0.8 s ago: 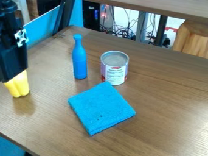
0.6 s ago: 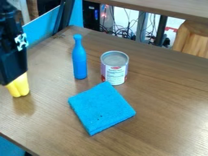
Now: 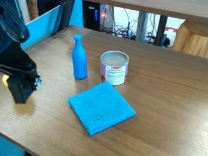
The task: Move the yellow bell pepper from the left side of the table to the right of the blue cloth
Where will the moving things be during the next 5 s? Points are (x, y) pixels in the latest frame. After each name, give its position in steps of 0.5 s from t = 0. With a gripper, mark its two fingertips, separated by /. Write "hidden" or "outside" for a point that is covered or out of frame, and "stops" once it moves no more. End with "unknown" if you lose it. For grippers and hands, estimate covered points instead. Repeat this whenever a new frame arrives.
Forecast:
yellow bell pepper: (17, 82) (17, 82) (18, 80) (17, 82) (17, 82) (21, 80) (41, 68) (95, 57) (167, 80) (201, 120) (207, 127)
black robot gripper: (0, 91)/(20, 102) (1, 71)/(26, 82) (6, 73)/(33, 75) (3, 69)/(29, 70) (5, 72)/(27, 73) (9, 73)/(22, 74) (26, 59)/(32, 60) (82, 47)/(87, 48) (157, 68)/(162, 70) (200, 105)/(200, 109) (201, 113)/(203, 119)

